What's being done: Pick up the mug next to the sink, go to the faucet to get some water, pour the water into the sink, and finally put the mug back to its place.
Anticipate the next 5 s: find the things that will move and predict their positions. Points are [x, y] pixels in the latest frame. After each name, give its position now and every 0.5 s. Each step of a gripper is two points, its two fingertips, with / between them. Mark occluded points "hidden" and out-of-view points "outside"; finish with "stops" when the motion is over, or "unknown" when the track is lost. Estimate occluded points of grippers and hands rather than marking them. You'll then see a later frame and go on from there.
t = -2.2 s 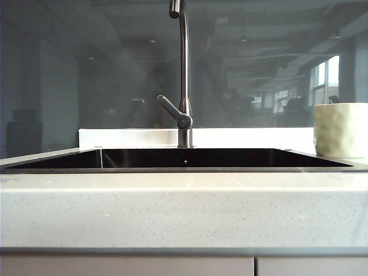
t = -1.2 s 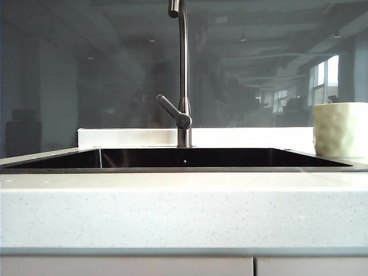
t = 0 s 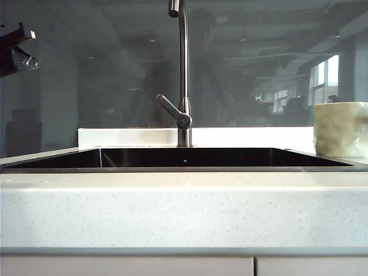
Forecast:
pale yellow mug: [342, 130] [343, 130] [344, 129] [331, 108] [275, 53] [199, 32] [189, 33] [188, 31] [183, 33] [178, 33] [176, 33]
robot's left gripper: [39, 58]/[40, 58] [40, 57]/[41, 57] [40, 57]/[41, 57] [42, 56]/[43, 56] [123, 95]/[124, 94] [147, 92]/[151, 87] [161, 97]/[168, 95] [156, 94]/[161, 90] [153, 97]/[159, 95] [153, 89]/[161, 87] [165, 96]/[173, 94]
robot's right gripper: outside outside outside outside [289, 63]/[292, 65] [219, 37]/[222, 38] [211, 37]/[213, 38] [212, 38]/[214, 39] [207, 34]/[210, 35] [198, 40]/[200, 41] [200, 36]/[203, 37]

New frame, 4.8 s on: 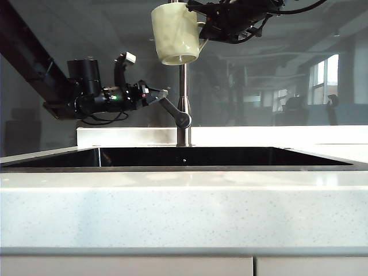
pale yellow mug: [177, 33] [175, 31] [178, 29] [181, 30] [183, 30] [183, 28] [183, 28] [183, 28] [183, 28] [182, 30] [182, 31]
robot's left gripper: [160, 93]/[168, 91] [166, 96]/[173, 94] [169, 97]/[175, 94] [172, 98]/[175, 93] [170, 94]/[175, 91] [165, 95]/[171, 92] [164, 103]/[170, 99] [164, 103]/[170, 100] [164, 103]/[170, 100] [162, 103]/[169, 100] [157, 98]/[166, 97]
robot's right gripper: [201, 36]/[203, 37] [200, 34]/[203, 35] [203, 31]/[205, 32] [208, 32]/[211, 33] stops

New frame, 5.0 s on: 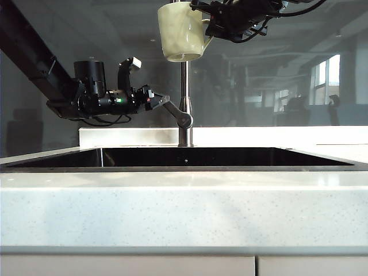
pale yellow mug: [182, 31] [188, 37] [222, 49] [241, 48] [249, 36] [245, 37] [282, 68] [333, 102] [346, 122] [346, 128] [348, 129]
robot's left gripper: [157, 99]/[166, 97] [159, 95]/[161, 89] [149, 84]/[148, 77] [148, 84]/[146, 76] [148, 84]/[147, 75] [149, 84]/[148, 75] [149, 84]/[148, 75] [149, 82]/[148, 73] [152, 82]/[151, 72] stops
robot's right gripper: [208, 32]/[210, 33] [213, 38]/[216, 39] [244, 29]/[246, 28] [230, 19]/[231, 16] [230, 9]/[230, 6] [233, 8]/[234, 5] [303, 56]/[306, 56] outside outside outside outside

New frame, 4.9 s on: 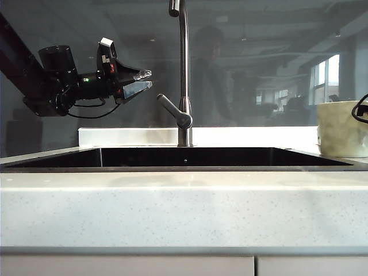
robot's left gripper: [152, 82]/[151, 73] [153, 83]/[152, 73] [153, 83]/[152, 73] [152, 78]/[150, 66] [140, 61]/[139, 60] outside outside outside outside outside outside

